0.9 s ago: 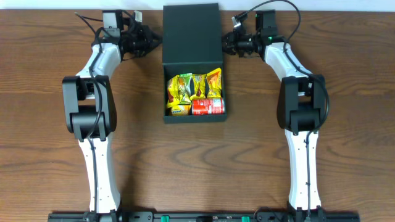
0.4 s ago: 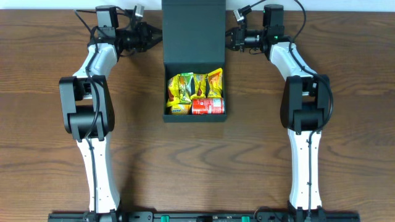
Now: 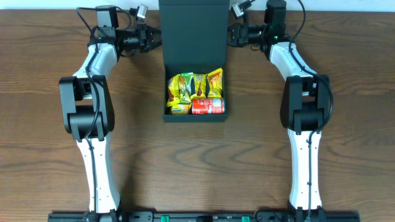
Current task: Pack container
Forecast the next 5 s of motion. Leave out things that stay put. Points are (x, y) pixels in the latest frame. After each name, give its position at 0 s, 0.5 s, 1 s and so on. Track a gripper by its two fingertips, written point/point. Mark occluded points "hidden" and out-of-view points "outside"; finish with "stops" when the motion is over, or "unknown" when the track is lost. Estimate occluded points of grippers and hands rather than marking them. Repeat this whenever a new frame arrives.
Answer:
dark green box lid: (194, 27) (194, 31) (194, 91) stops
robot's left gripper: (170, 38)/(170, 38) (171, 39)/(171, 39) (172, 57)/(172, 57) (162, 46)/(162, 46) (152, 47)/(153, 47) (126, 58)/(127, 58) (122, 129)/(123, 129) (119, 158)/(127, 161) (106, 155)/(142, 169) (92, 164)/(132, 181) (107, 145)/(140, 157)
robot's right gripper: (214, 36)/(214, 36) (215, 26)/(215, 26) (217, 24)/(217, 24) (217, 19)/(217, 19) (241, 8)/(241, 8) (262, 14)/(262, 14) (288, 94)/(288, 94) (320, 184)/(340, 177) (306, 194)/(349, 181) stops

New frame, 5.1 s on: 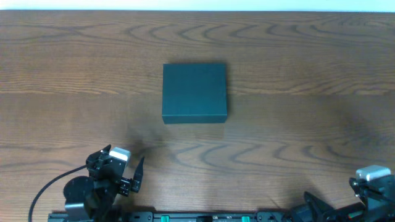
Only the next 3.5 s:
robot's left gripper: (112, 145)/(143, 157) (120, 149)/(148, 159) stops
robot's right gripper: (306, 194)/(348, 181) (306, 194)/(348, 181) (307, 192)/(350, 180) (322, 114)/(373, 114) (291, 122)/(333, 119) (280, 123)/(318, 119) (274, 127)/(310, 123) (275, 127)/(310, 123)

